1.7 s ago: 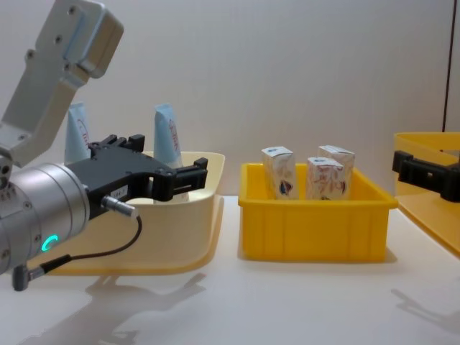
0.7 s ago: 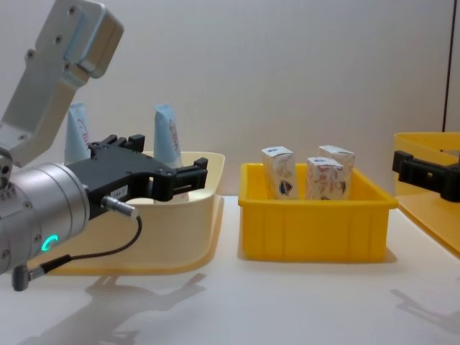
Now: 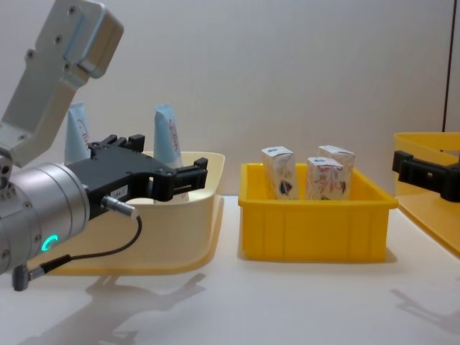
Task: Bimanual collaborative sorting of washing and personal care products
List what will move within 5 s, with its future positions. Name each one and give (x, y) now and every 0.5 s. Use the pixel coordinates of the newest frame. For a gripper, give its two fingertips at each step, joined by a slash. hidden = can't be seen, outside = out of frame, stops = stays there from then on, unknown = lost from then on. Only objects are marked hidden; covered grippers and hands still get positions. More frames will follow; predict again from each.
blue and white cleanser tube: (170, 170) (170, 170) (170, 170) (170, 170) (170, 170) (170, 170) (174, 170) (174, 157) (176, 113) (200, 74) (244, 71)
left gripper: (138, 145)/(202, 172) (133, 147)/(196, 170) (128, 149)/(190, 167) (126, 149)/(186, 163) (136, 143)/(192, 153) (147, 138)/(195, 145) (161, 140)/(186, 145) (167, 127)/(179, 130) (165, 77)/(178, 78) (187, 31)/(200, 29) (230, 22)/(243, 19)

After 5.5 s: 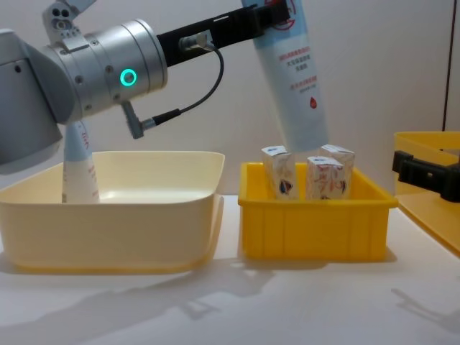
blue and white cleanser tube: (289, 68) (295, 68) (300, 68) (300, 68) (301, 68) (300, 68) (299, 68) (345, 61) (408, 52) hidden hidden
left gripper: (274, 14)/(287, 10) (280, 14)/(293, 9) (285, 13)/(298, 9) (285, 13)/(299, 9) (286, 13)/(300, 9) (283, 13)/(304, 7) (278, 14)/(312, 5) (271, 15)/(318, 4) (266, 15)/(323, 3) stops
right gripper: (397, 163)/(459, 155) (376, 139)/(438, 134) (353, 118)/(413, 115) (322, 112)/(381, 106) (291, 105)/(348, 96) (280, 102)/(329, 92) (281, 100)/(320, 93) (327, 93)/(364, 87) (391, 82)/(426, 78) outside outside

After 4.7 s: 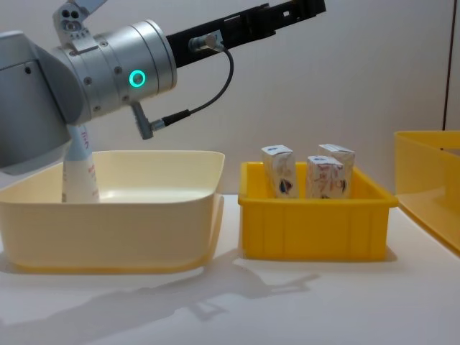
left gripper: (266, 15)/(323, 3) (266, 15)/(323, 3) (266, 15)/(323, 3) (266, 15)/(323, 3) (266, 15)/(323, 3) (266, 15)/(323, 3) (266, 15)/(323, 3) (241, 47)/(299, 44) (210, 88)/(269, 94) (180, 123)/(240, 140) (150, 139)/(213, 163)
right gripper: outside outside outside outside outside outside outside outside outside (405, 152)/(459, 146) (396, 156)/(459, 149)

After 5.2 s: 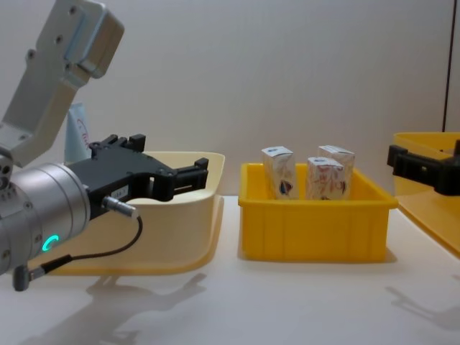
pink patterned soap box: (324, 197) (324, 197) (324, 197) (324, 197) (323, 197) (320, 185) (337, 140) (393, 76) (446, 45) hidden hidden
right gripper: (392, 158)/(459, 150) (360, 156)/(424, 149) (328, 155)/(388, 148) (314, 165)/(368, 159) (300, 175)/(347, 170) (305, 166)/(336, 163) (325, 119)/(356, 118) (388, 49)/(411, 50) (448, 12)/(459, 14) outside outside

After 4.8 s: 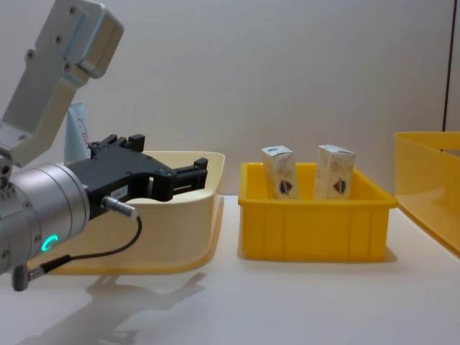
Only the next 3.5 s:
right gripper: outside outside outside outside outside (432, 127)/(459, 125) (413, 147)/(459, 141) (397, 163)/(459, 155)

